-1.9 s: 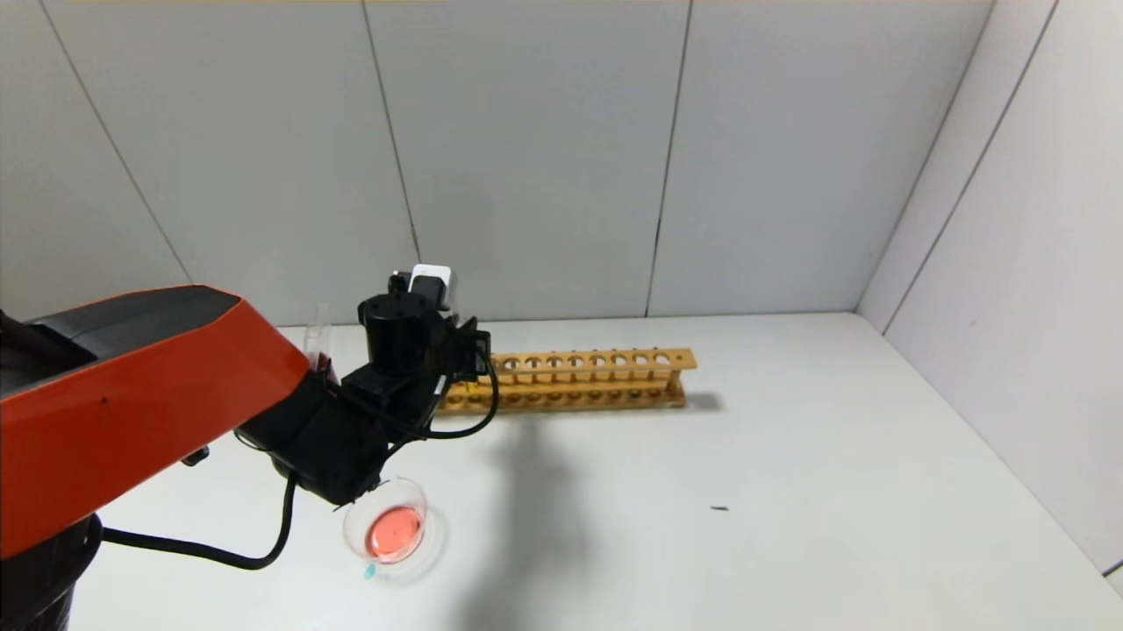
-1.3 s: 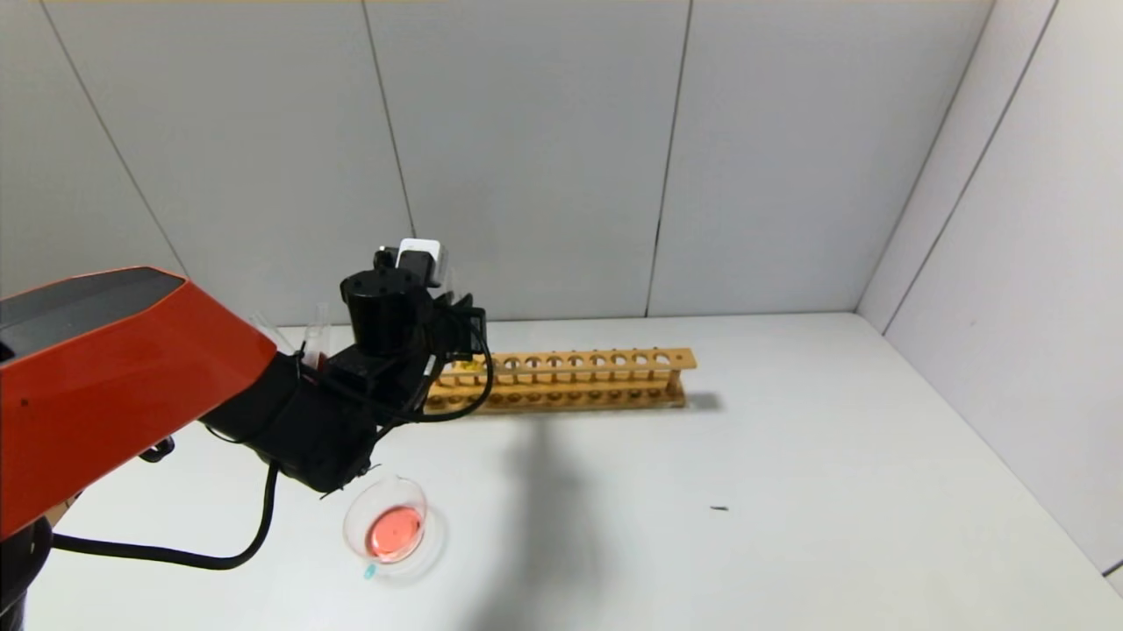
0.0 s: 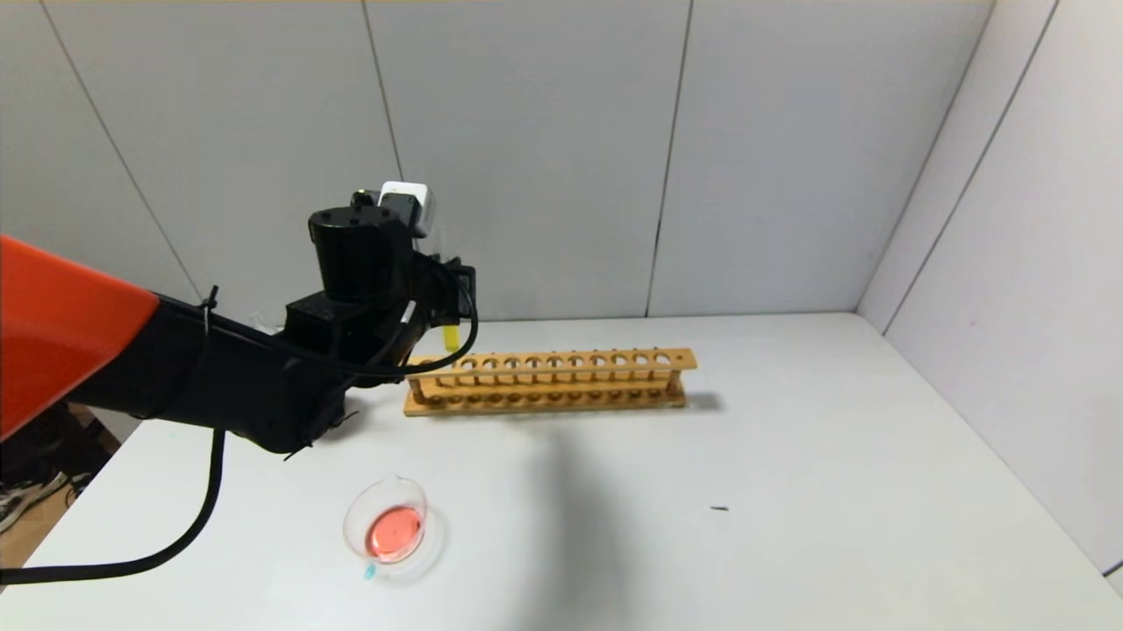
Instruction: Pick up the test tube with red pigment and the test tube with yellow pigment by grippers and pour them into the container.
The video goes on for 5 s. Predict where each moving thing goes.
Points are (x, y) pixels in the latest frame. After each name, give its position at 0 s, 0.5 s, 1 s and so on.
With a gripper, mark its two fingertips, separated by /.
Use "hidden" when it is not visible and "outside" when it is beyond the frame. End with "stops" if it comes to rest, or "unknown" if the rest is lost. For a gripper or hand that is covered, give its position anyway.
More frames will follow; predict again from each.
test tube with yellow pigment: (444, 280) (390, 328) (341, 389) (293, 451) (256, 504) (251, 531) (249, 551) (254, 566) (259, 572) (265, 570) (261, 557)
robot's left gripper: (443, 255)/(455, 256) (393, 296)/(407, 298) (328, 349)/(344, 353) (291, 420)/(306, 429) (282, 452)/(295, 462) (281, 489)/(292, 500) (282, 509)/(291, 522) (293, 527)/(300, 541) (308, 540)/(314, 556) (314, 533)/(319, 548) (309, 520)/(313, 535)

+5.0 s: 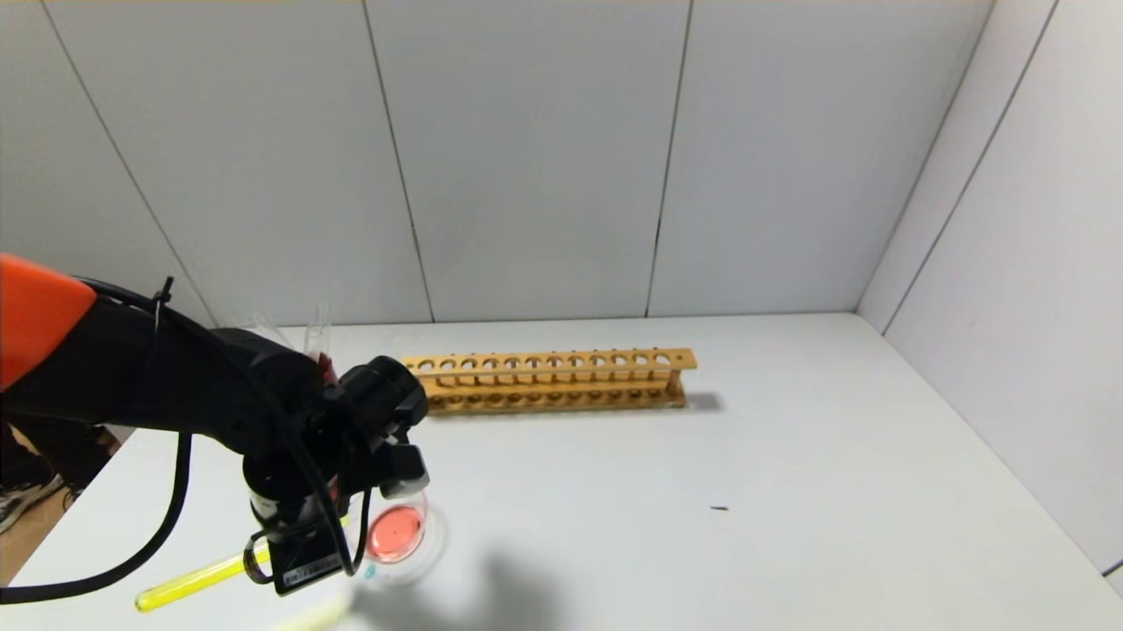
test tube with yellow pigment: (261, 557) (262, 549) (257, 539) (253, 517) (255, 495) (274, 489) (277, 490) (278, 498) (282, 513) (287, 532) (318, 480)
robot's left gripper: (309, 520)/(313, 535) (305, 520)/(307, 535) (306, 511)/(308, 526) (305, 489)/(305, 505) (308, 481)/(306, 496) (324, 485)/(322, 500) (323, 486)/(320, 501) (322, 488)/(319, 503) (319, 496)/(318, 512) (333, 503)/(338, 518) (358, 436)/(370, 444)

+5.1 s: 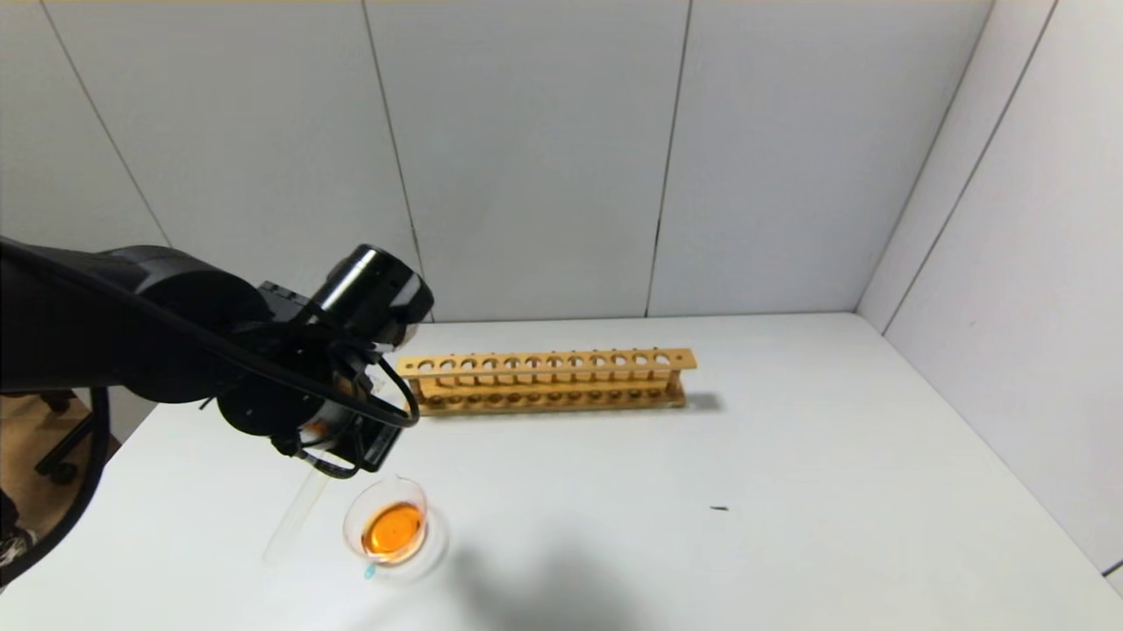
test tube with yellow pigment: (326, 464) (310, 386) (255, 328) (215, 304) (228, 309) (241, 315) (251, 322) (259, 328) (267, 340) (272, 359) (272, 363)
robot's left gripper: (352, 412)/(366, 418) (317, 344)/(333, 346) (240, 283)/(257, 281) (197, 267)/(213, 264) (204, 272)/(218, 269) (227, 284)/(241, 280) (251, 282)/(264, 279) (259, 298)/(272, 295) (255, 297)/(273, 293) (229, 306)/(298, 290) (198, 280)/(288, 263)

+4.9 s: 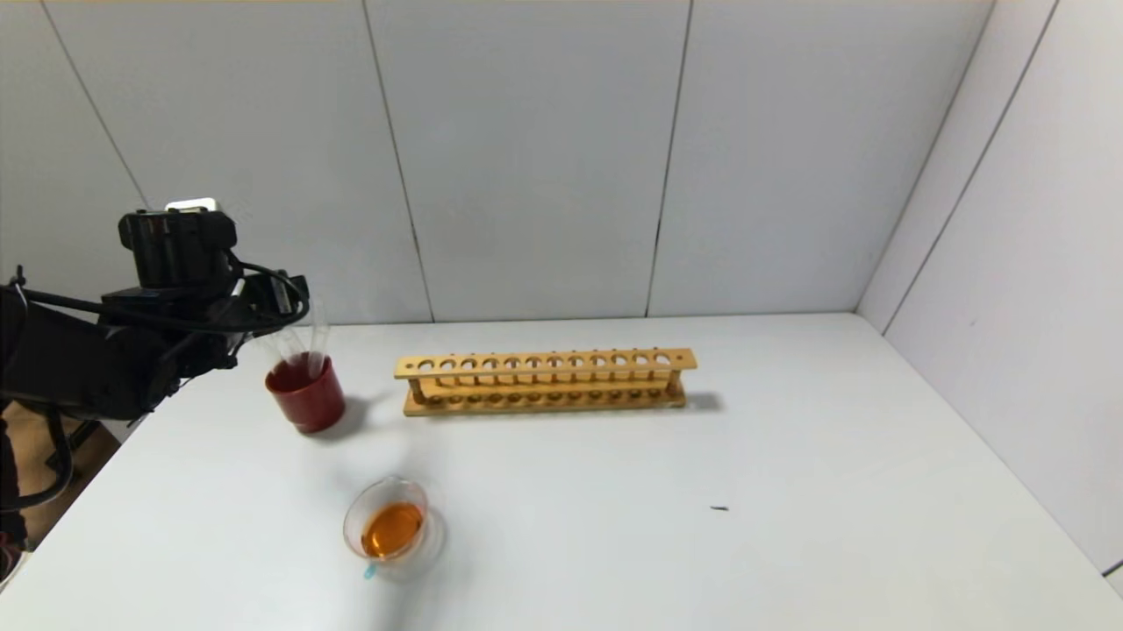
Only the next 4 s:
robot's left gripper: (209, 292)/(295, 274) (168, 277)/(269, 269) (88, 291)/(213, 288) outside/(95, 342) outside outside outside outside outside

